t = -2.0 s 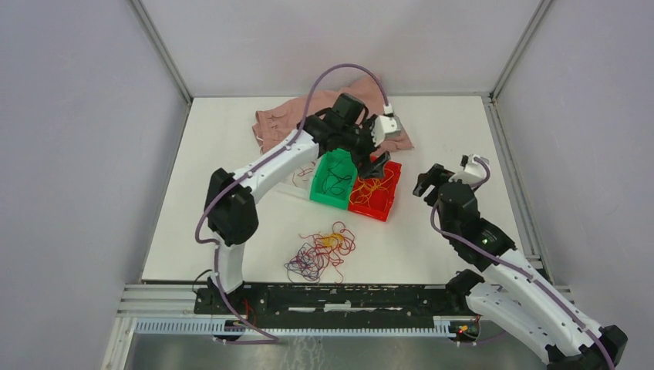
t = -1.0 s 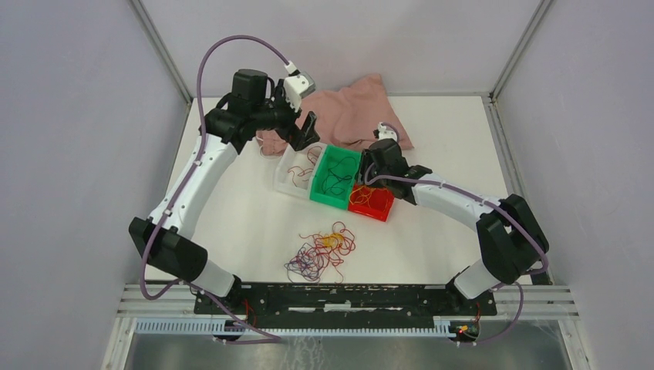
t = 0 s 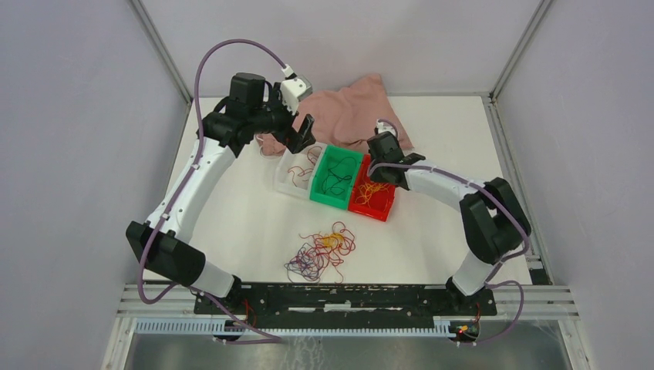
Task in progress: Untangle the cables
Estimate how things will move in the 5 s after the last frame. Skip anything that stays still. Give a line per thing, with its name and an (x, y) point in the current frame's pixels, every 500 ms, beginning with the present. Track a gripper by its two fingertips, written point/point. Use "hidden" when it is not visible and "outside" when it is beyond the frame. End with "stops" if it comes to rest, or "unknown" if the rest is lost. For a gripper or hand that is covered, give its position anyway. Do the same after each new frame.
long red cable: (330, 244) (330, 244) (330, 244) (330, 244) (330, 244) (330, 244) (329, 241) (324, 229) (319, 222) (315, 216) (307, 189)
long yellow cable: (330, 241) (330, 241) (330, 241) (330, 241) (330, 241) (330, 241) (330, 241) (331, 240) (331, 240) (331, 240) (323, 225)
orange-yellow cable: (372, 190) (371, 191) (376, 186) (378, 180) (379, 178) stops
robot's left gripper: (296, 119)/(315, 140) (291, 118)/(310, 139) (286, 115)/(306, 136) (285, 115)/(305, 137) (282, 119)/(301, 140) (284, 123)/(303, 144) (286, 124)/(303, 146) (293, 158)/(303, 182) (304, 184)/(306, 199) (309, 193)/(309, 193) (304, 155)/(304, 155)
robot's right gripper: (376, 175)/(376, 175) (374, 177)/(374, 177) (376, 165)/(380, 165) (369, 146)/(382, 147) (341, 212)/(353, 207) (342, 235)/(351, 230) (343, 229)/(343, 229) (330, 201)/(330, 201) (317, 201)/(317, 201) (311, 201)/(311, 200) (317, 186)/(331, 175)

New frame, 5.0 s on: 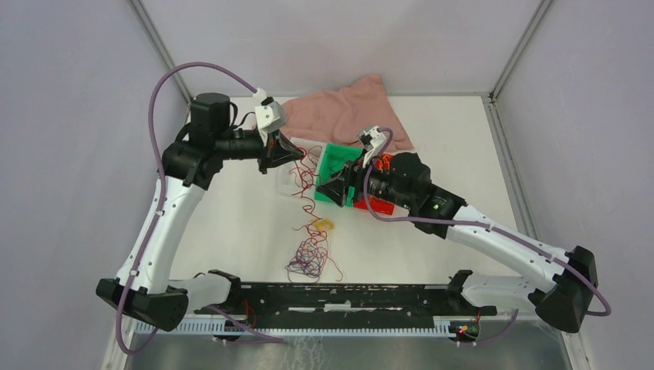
long red cable: (307, 189) (306, 186) (308, 184) (317, 178) (303, 152) (302, 149) (304, 161) (302, 167) stops
robot's left gripper: (304, 155)/(304, 155) (307, 158)/(307, 158) (310, 158)/(310, 158) (307, 151)/(307, 151) (301, 119)/(301, 119) (307, 115)/(307, 115) (308, 143)/(308, 143) (304, 158)/(304, 158) (303, 159)/(307, 164) (296, 131)/(313, 150) (286, 126)/(307, 145)
robot's right gripper: (317, 187)/(331, 176) (312, 174)/(327, 166) (308, 163)/(321, 161) (329, 178)/(341, 177) (341, 176)/(358, 175) (349, 178)/(368, 178) (352, 177)/(371, 176) (351, 178)/(371, 177) (347, 181)/(367, 179) (325, 200)/(345, 193) (313, 227)/(329, 217)

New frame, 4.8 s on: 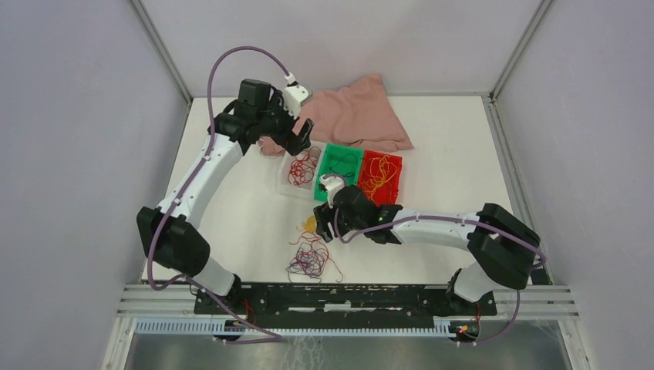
long yellow cable: (312, 223) (310, 222) (310, 221) (310, 220) (309, 217) (299, 210) (292, 212) (288, 208) (291, 201) (286, 201) (292, 192)
robot's left gripper: (291, 125)/(310, 144) (280, 135)/(301, 153) (271, 159)/(288, 180) (257, 158)/(277, 175) (261, 170)/(276, 188) (274, 186)/(279, 201) (278, 203)/(279, 214) (278, 203)/(278, 203) (281, 194)/(281, 194) (283, 189)/(283, 189) (285, 185)/(285, 185)
robot's right gripper: (318, 230)/(334, 218) (313, 218)/(315, 217) (311, 196)/(312, 196) (305, 225)/(314, 213) (307, 207)/(307, 207) (300, 197)/(300, 197) (291, 203)/(291, 203) (287, 205)/(289, 203) (301, 191)/(309, 183) (298, 194)/(307, 185) (298, 186)/(307, 179)

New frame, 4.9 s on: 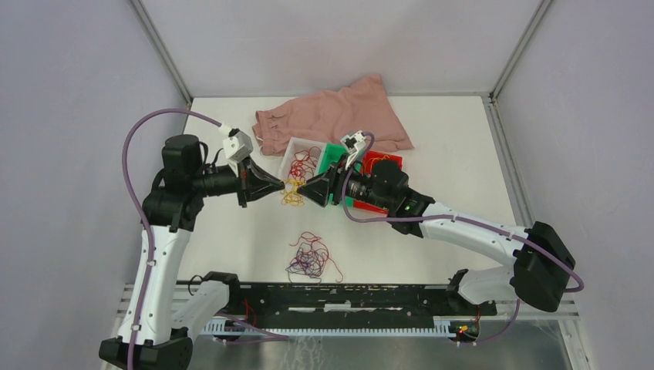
long yellow cable: (292, 193) (290, 184) (286, 180) (296, 200) (303, 176) (301, 177) (299, 177) (297, 176) (295, 170) (300, 164) (297, 174)
robot's left gripper: (284, 185)/(284, 185) (288, 185)/(288, 185) (293, 181)/(293, 181) (301, 175)/(301, 175) (296, 163)/(296, 163) (296, 165)/(296, 165) (296, 164)/(296, 164) (296, 160)/(296, 160) (298, 158)/(298, 158) (301, 169)/(301, 169) (299, 161)/(299, 161)
robot's right gripper: (298, 188)/(307, 181) (290, 178)/(299, 172) (281, 174)/(287, 171) (277, 190)/(284, 186) (289, 205)/(297, 201) (311, 196)/(320, 188) (309, 180)/(322, 174) (296, 177)/(306, 171) (290, 162)/(301, 159) (289, 153)/(304, 152) (281, 169)/(292, 168)

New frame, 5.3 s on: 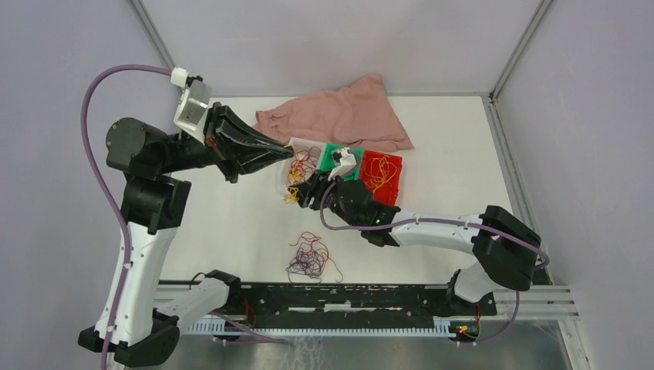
long yellow cable: (296, 179) (303, 175) (295, 152) (295, 136) (294, 129) (293, 122) (325, 119) (359, 145) (347, 120) (377, 151) (375, 168)
robot's left gripper: (294, 149)/(294, 149) (281, 116)/(281, 116) (241, 59)/(241, 59) (226, 41)/(226, 41) (287, 74)/(287, 74) (291, 61)/(291, 61) (320, 42)/(320, 42) (348, 45)/(348, 45) (366, 55)/(366, 55) (375, 49)/(375, 49) (388, 79)/(388, 79)
robot's right gripper: (290, 186)/(302, 184) (311, 201)/(322, 200) (328, 209)/(341, 207) (339, 201)/(353, 199) (332, 188)/(342, 182) (352, 191)/(363, 183) (363, 191)/(379, 186) (378, 184)/(398, 185) (384, 181)/(405, 183) (384, 181)/(406, 183) (389, 182)/(412, 184)

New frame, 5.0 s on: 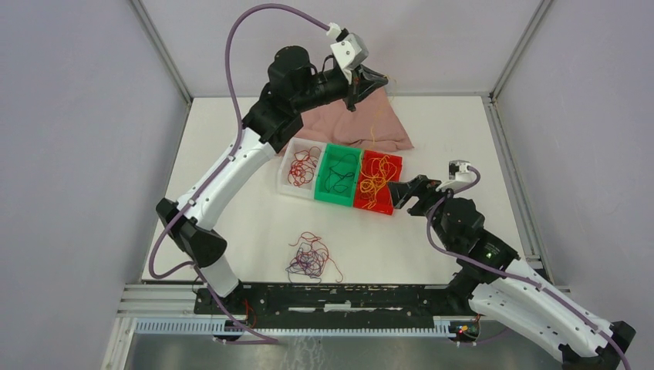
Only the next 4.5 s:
long yellow cable: (375, 169) (379, 165) (375, 176) (377, 179) (381, 179) (377, 184) (376, 187) (374, 188) (373, 185) (374, 180)
robot's left gripper: (388, 80)/(388, 80) (400, 68)/(400, 68) (395, 96)/(395, 96) (387, 145)/(387, 145) (418, 135)/(418, 135) (394, 161)/(394, 161) (379, 171)/(379, 171) (371, 171)/(378, 185) (369, 140)/(380, 161) (291, 117)/(309, 132)
robot's right gripper: (389, 181)/(412, 184) (391, 180)/(414, 183) (396, 179)/(418, 182) (402, 180)/(424, 184) (407, 181)/(428, 186) (411, 182)/(431, 188) (410, 183)/(431, 189) (407, 188)/(429, 193) (391, 195)/(414, 200) (373, 211)/(395, 214)

